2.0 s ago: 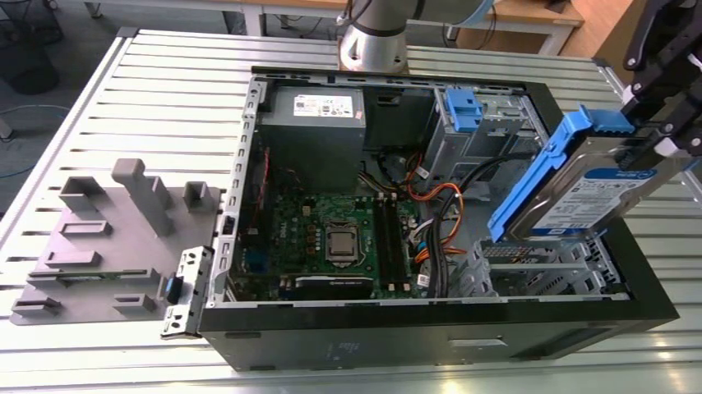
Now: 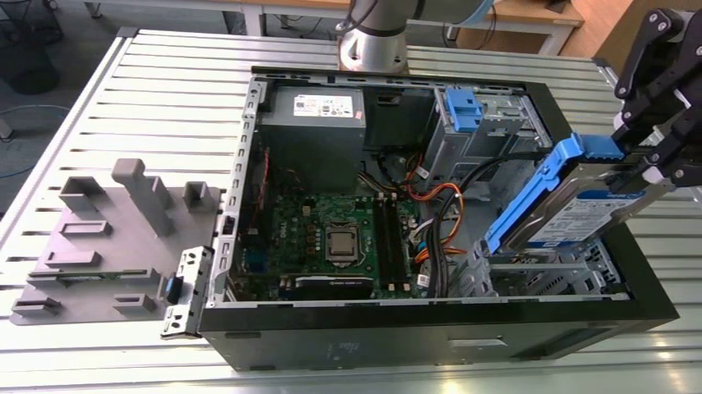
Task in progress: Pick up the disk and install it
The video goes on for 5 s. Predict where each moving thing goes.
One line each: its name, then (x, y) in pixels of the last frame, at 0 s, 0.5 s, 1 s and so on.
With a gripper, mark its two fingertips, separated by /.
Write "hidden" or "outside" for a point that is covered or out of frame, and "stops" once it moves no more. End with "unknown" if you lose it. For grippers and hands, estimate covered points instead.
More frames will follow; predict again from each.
hard disk in blue caddy: (576, 200) (574, 204) (572, 208) (572, 209) (569, 212) (564, 218) (558, 223) (554, 229) (549, 234) (544, 238) (540, 241)
gripper: (606, 159)/(621, 185) (605, 164)/(619, 190) (603, 167)/(617, 193) (603, 167)/(617, 193) (598, 173)/(611, 198) (591, 180)/(604, 205) (585, 187)/(598, 212) (580, 194)/(591, 219) (574, 200)/(585, 225) (569, 206)/(580, 231) (564, 213)/(574, 237)

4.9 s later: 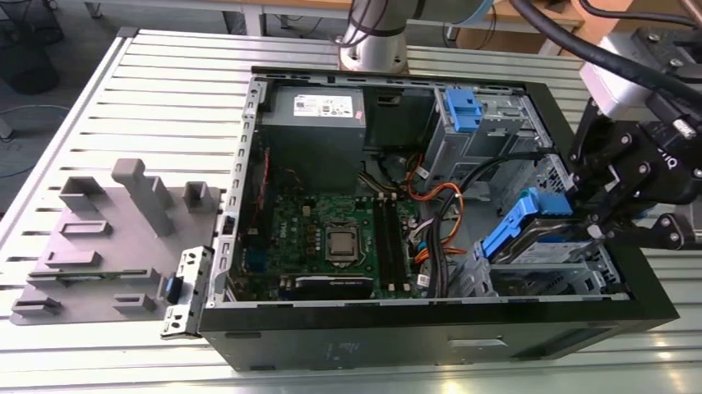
hard disk in blue caddy: (541, 241) (538, 244) (535, 247) (532, 250) (529, 254) (527, 256) (525, 258) (521, 265) (516, 273) stops
gripper: (565, 211)/(575, 236) (560, 218)/(570, 242) (556, 224)/(565, 247) (552, 229)/(561, 253) (552, 230)/(561, 253) (551, 226)/(563, 257) (551, 226)/(563, 257) (549, 220)/(566, 262) stops

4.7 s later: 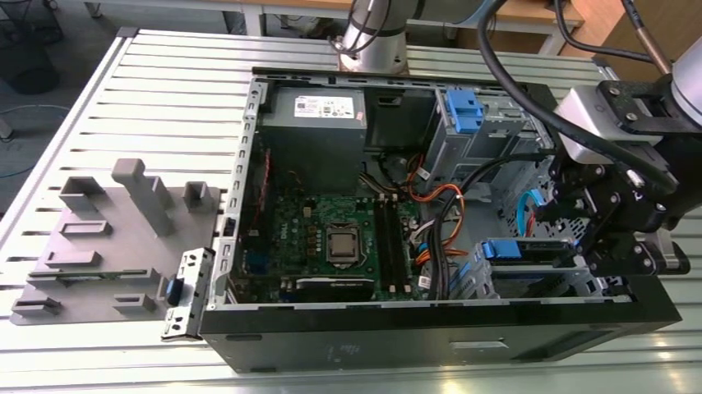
gripper: (547, 221)/(564, 263) (546, 219)/(563, 261) (546, 217)/(562, 258) (545, 216)/(562, 258) (543, 213)/(559, 253) (542, 211)/(558, 251) (542, 211)/(558, 251) (543, 210)/(558, 251) (545, 208)/(561, 249) (544, 205)/(560, 246) (541, 200)/(557, 239)

